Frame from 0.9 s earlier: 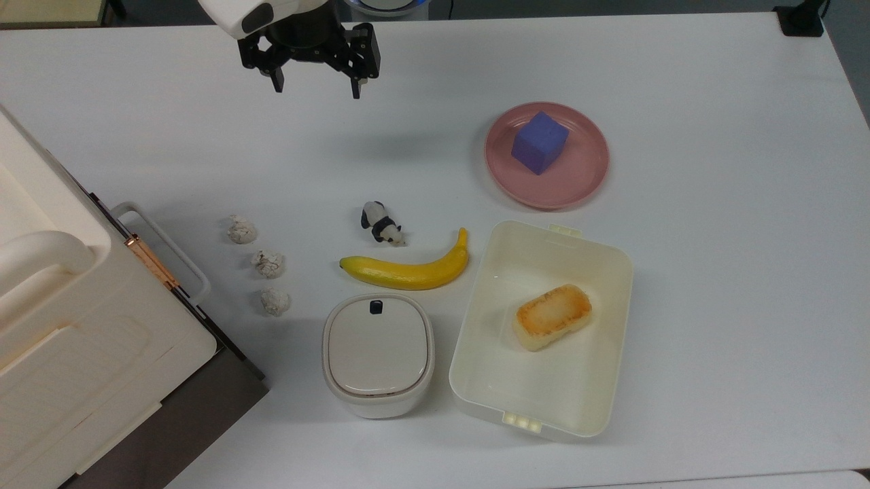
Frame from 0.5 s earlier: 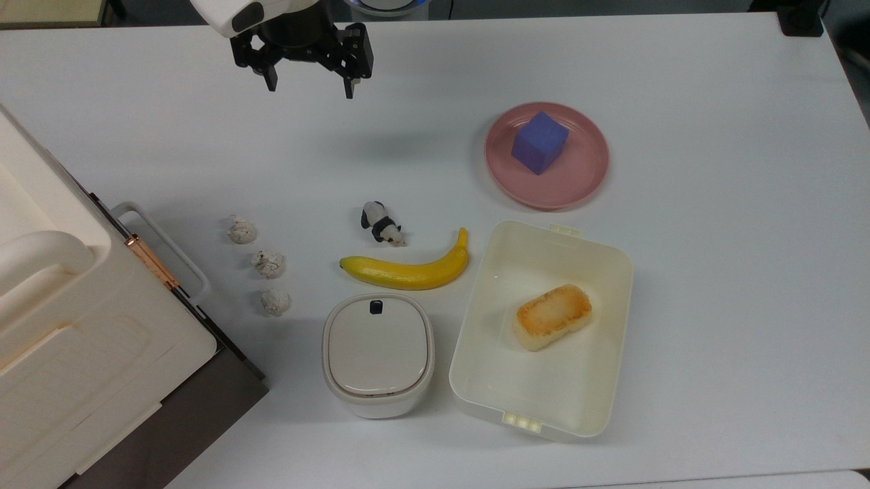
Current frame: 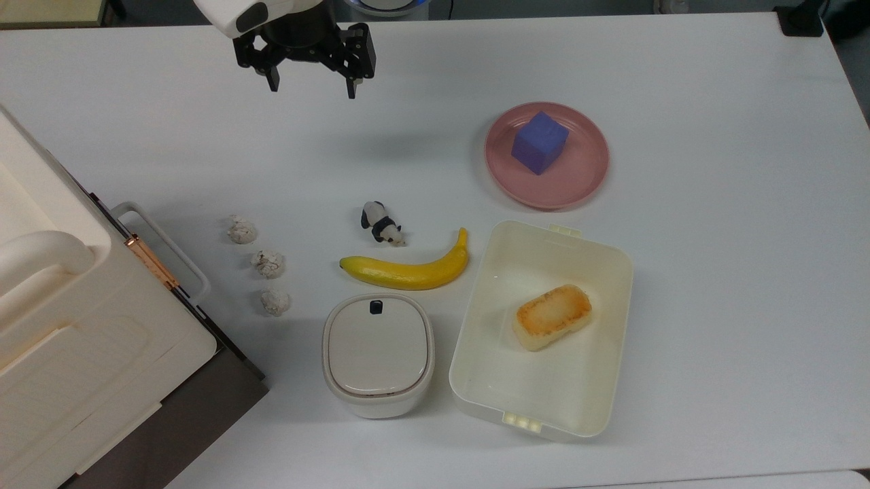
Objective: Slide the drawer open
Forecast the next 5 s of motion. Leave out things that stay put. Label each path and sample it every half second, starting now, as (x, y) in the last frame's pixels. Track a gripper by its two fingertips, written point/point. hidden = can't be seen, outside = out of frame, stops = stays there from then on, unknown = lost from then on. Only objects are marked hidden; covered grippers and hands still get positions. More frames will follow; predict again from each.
wooden drawer with white handle: (86, 300) (86, 300) (86, 300) (86, 300) (86, 300) (86, 300) (86, 300) (86, 300) (86, 300) (101, 290) (140, 264)
gripper: (279, 88)/(349, 94) (279, 88)/(349, 94) (281, 89)/(352, 95) (269, 91)/(340, 98) (223, 132)/(297, 136) (175, 177)/(249, 178) (160, 228)/(228, 226) (147, 226)/(216, 223) (154, 241)/(210, 234) (178, 246)/(209, 241) (220, 220)/(249, 214)

